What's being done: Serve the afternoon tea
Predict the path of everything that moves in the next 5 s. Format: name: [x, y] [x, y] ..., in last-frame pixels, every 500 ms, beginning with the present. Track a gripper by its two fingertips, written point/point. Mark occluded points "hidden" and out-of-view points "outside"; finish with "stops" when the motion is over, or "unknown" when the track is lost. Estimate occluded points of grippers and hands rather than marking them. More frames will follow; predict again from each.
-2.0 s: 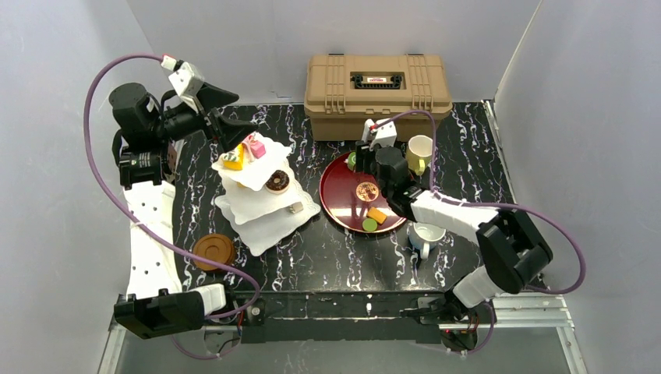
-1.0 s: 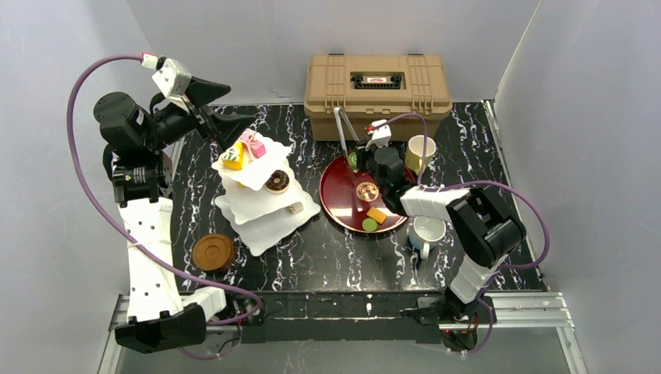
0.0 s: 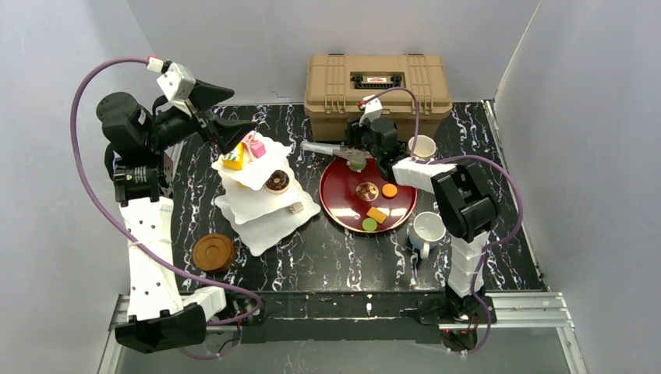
metal serving tongs: [334, 151] [326, 152] [325, 153] hidden hidden hidden hidden [365, 104] [346, 111] [318, 120] [290, 129]
robot's left gripper: [234, 92]/[256, 121] [235, 93]/[256, 123] [235, 93]/[256, 123] [235, 93]/[257, 124] [236, 93]/[257, 124] [236, 94]/[257, 124] [236, 92]/[257, 123] [255, 123]/[269, 161] [292, 162]/[292, 203] [307, 152]/[307, 181] [309, 164]/[309, 171]
robot's right gripper: [345, 130]/[358, 126] [335, 141]/[347, 135] [310, 151]/[318, 143] [308, 160]/[317, 153] [312, 159]/[320, 152] [317, 165]/[322, 160] [324, 150]/[324, 150] [345, 111]/[345, 111] [341, 108]/[341, 108] [299, 126]/[299, 126] [278, 134]/[278, 134]

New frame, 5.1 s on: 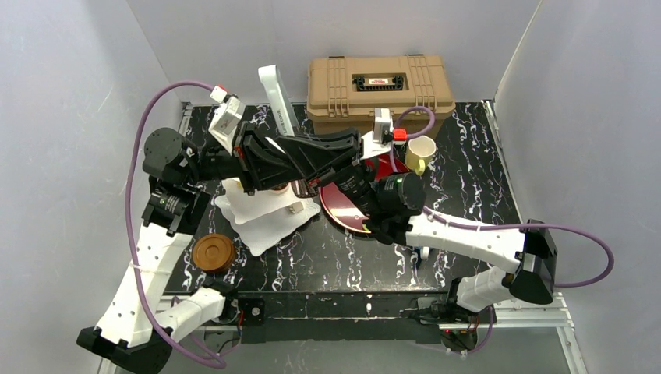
metal serving tongs: [286, 130] [287, 146] [288, 161] [289, 176] [292, 179] [295, 182] [294, 182] [315, 184] [334, 162] [353, 139] [356, 136]
robot's left gripper: [308, 169]/[308, 171] [306, 185]/[306, 187] [302, 201]/[302, 203] [299, 206]/[299, 208] [298, 212]/[298, 214] [300, 210]/[300, 211] [299, 210]/[299, 211] [291, 179]/[296, 214] [282, 161]/[296, 200] [278, 157]/[295, 195] [277, 157]/[293, 195]
robot's right gripper: [278, 134]/[278, 134] [292, 146]/[309, 112] [291, 166]/[305, 129] [291, 193]/[294, 157] [292, 196]/[288, 158] [289, 195]/[286, 166] [288, 187]/[288, 170] [308, 187]/[313, 174] [332, 158]/[343, 150] [350, 133]/[361, 128] [349, 133]/[360, 129]

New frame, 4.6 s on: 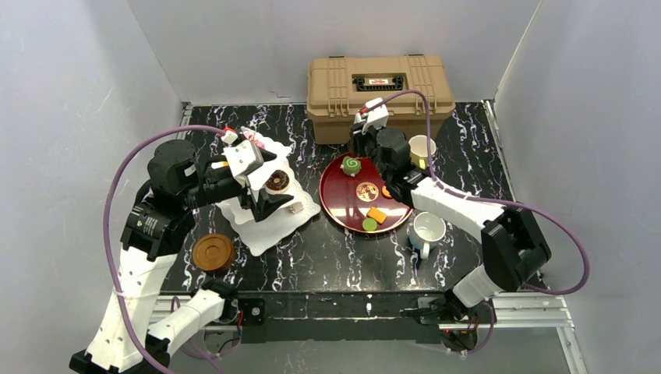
metal serving tongs: [356, 134] [356, 137] [355, 142] [354, 143] [357, 143] [357, 142] [356, 141] [352, 140] [341, 138] [329, 136] [309, 161]
green swirl roll cake: [351, 165] [351, 165] [351, 165] [352, 165] [356, 164] [356, 164] [355, 164] [349, 163] [331, 162] [313, 162] [295, 185]
robot's left gripper: [278, 157]/[294, 195] [277, 157]/[293, 195] [277, 156]/[293, 195] [276, 156]/[293, 195] [276, 156]/[293, 195] [276, 155]/[293, 195] [276, 156]/[293, 195] [275, 157]/[292, 196] [271, 154]/[290, 192] [258, 139]/[285, 171] [256, 137]/[284, 169]
robot's right gripper: [350, 131]/[362, 127] [349, 134]/[360, 130] [349, 139]/[363, 134] [347, 142]/[362, 137] [348, 143]/[362, 137] [350, 144]/[361, 139] [350, 138]/[361, 134] [349, 141]/[359, 137] [347, 127]/[358, 122] [331, 119]/[341, 109] [305, 164]/[310, 152]

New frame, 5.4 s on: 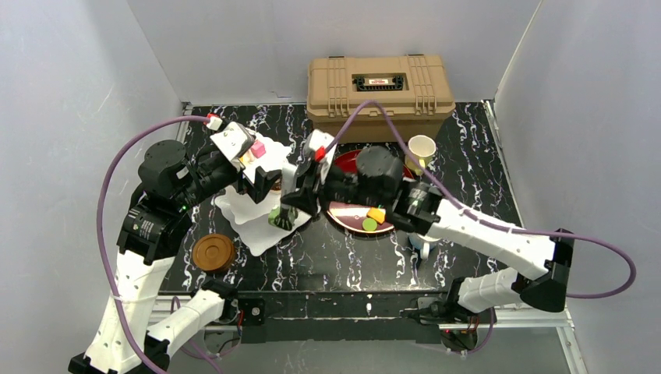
metal serving tongs: [287, 195] [272, 198] [273, 197] [272, 195] [271, 194] [271, 193] [274, 194] [290, 195] [342, 181] [386, 168] [389, 163]
green swirl roll cake: [278, 217] [259, 209] hidden hidden hidden hidden hidden [255, 202] stops
robot's right gripper: [281, 197]/[286, 184] [266, 200]/[274, 187] [266, 198]/[276, 187] [259, 203]/[269, 193] [257, 200]/[267, 189] [256, 198]/[266, 188] [256, 198]/[269, 186] [284, 192]/[296, 182] [350, 184]/[363, 178] [381, 167]/[394, 165] [384, 160]/[397, 159]

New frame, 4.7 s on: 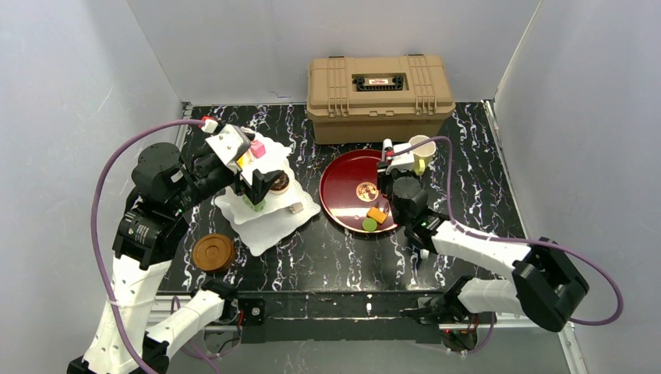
metal serving tongs: [386, 164] [390, 163] [392, 163] [387, 164] [358, 166] [329, 167] [307, 168] [298, 169] [296, 171] [328, 179] [360, 186]
round orange cookie: hidden [389, 190] [389, 190] [383, 190] [355, 190] [326, 189] [305, 190] [298, 192] [291, 193] stops
robot's right gripper: [381, 163]/[393, 161] [384, 159]/[399, 158] [387, 158]/[403, 157] [387, 161]/[402, 160] [385, 162]/[398, 161] [340, 152]/[353, 146] [293, 167]/[306, 159] [284, 167]/[296, 157] [282, 167]/[297, 156] [303, 160]/[314, 152] [359, 184]/[370, 179]

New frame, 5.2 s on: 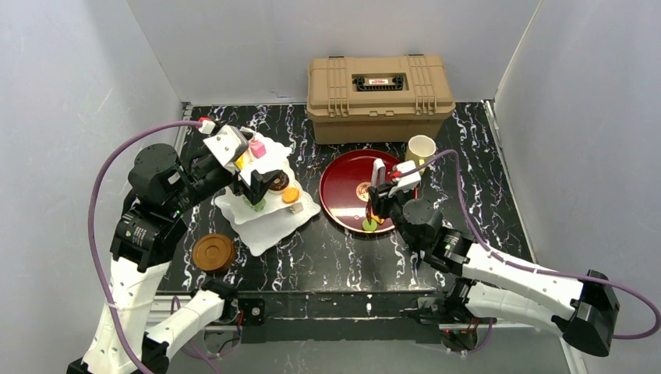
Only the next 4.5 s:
metal serving tongs: [376, 189] [375, 196] [372, 198] [376, 193] [374, 188] [368, 185] [363, 186] [362, 188] [366, 189] [370, 189]
robot's right gripper: [369, 187]/[381, 183] [370, 196]/[382, 193] [366, 193]/[378, 190] [370, 189]/[383, 186] [370, 182]/[385, 178] [364, 177]/[377, 174] [357, 180]/[367, 177] [356, 188]/[366, 185] [362, 190]/[372, 186] [364, 183]/[374, 179]

